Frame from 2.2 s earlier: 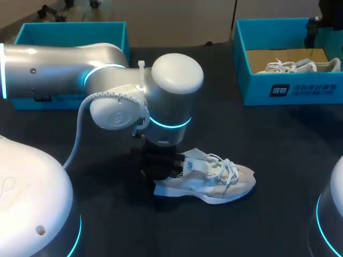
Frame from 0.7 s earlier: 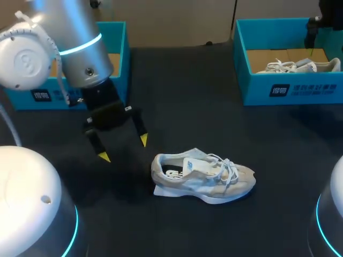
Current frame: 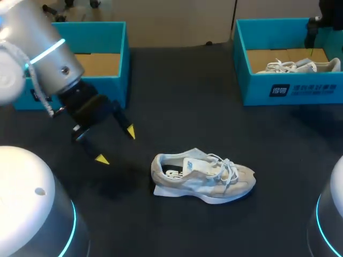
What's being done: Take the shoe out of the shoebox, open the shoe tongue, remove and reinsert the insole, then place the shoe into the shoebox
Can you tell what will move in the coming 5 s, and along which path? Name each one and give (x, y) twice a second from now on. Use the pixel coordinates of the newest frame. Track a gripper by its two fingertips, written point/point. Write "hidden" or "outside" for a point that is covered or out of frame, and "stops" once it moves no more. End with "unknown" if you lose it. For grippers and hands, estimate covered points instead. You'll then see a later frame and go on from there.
robot's left gripper: (132, 139)/(109, 162) (121, 147)/(107, 173) (120, 152)/(113, 179) (118, 156)/(112, 182) (114, 157)/(109, 183) (116, 160)/(112, 184) (117, 160)/(112, 184) (127, 163)/(123, 187) (138, 163)/(136, 187) (140, 163)/(139, 186) (147, 162)/(147, 185)

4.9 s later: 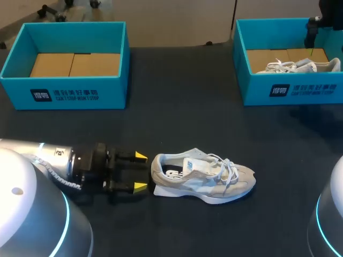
robot's left gripper: (146, 161)/(146, 185) (154, 163)/(153, 186) (161, 164)/(160, 187) (165, 165)/(163, 188) (167, 164)/(165, 187) (170, 166)/(168, 189) (172, 165)/(171, 188) stops
robot's right gripper: (311, 55)/(341, 52) (311, 55)/(341, 52) (311, 55)/(341, 52) (311, 55)/(341, 52) (311, 55)/(341, 52) (311, 55)/(341, 52) (311, 55)/(341, 52) (311, 55)/(341, 52) (311, 55)/(341, 52) (297, 52)/(328, 52) (259, 62)/(292, 62)

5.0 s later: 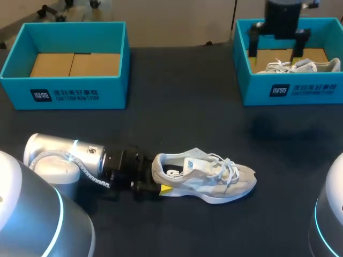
robot's right gripper: (257, 64)/(290, 64) (251, 70)/(284, 71) (232, 83)/(265, 84) (209, 109)/(243, 113) (201, 113)/(235, 118) (187, 127)/(221, 129) (173, 153)/(206, 151) (163, 163)/(195, 158) (167, 170)/(198, 162) (176, 170)/(205, 162) (182, 171)/(210, 163)

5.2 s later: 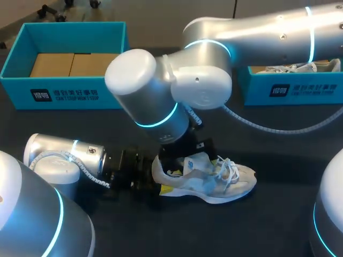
robot's right gripper: (183, 172)/(212, 164) (190, 169)/(218, 161) (198, 170)/(228, 163) (200, 165)/(231, 164) (208, 165)/(223, 165) (209, 165)/(221, 167) (213, 165)/(218, 165) (216, 163)/(217, 163) (235, 162)/(236, 162) (246, 166)/(247, 166) (248, 171)/(251, 172)

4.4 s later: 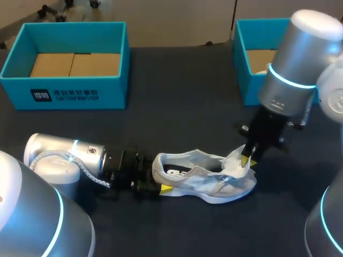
robot's right gripper: (245, 165)/(246, 165) (248, 170)/(249, 171) (252, 165)/(265, 173) (245, 138)/(260, 142) (225, 114)/(226, 114) (208, 117)/(208, 117) (197, 125)/(197, 125) (172, 138)/(172, 138) (172, 145)/(172, 145) (174, 162)/(174, 162) (181, 167)/(181, 167)

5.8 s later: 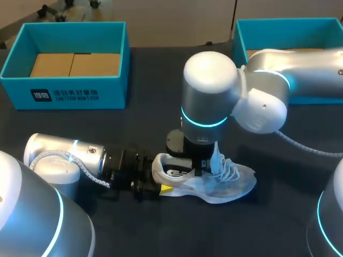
robot's right gripper: (196, 171)/(196, 171) (201, 175)/(201, 175) (202, 179)/(203, 169) (199, 186)/(200, 175) (194, 189)/(194, 187) (193, 186)/(193, 185) (195, 181)/(195, 180) (198, 178)/(198, 177) (197, 175)/(197, 174) (197, 177)/(198, 170) (194, 175)/(196, 162)

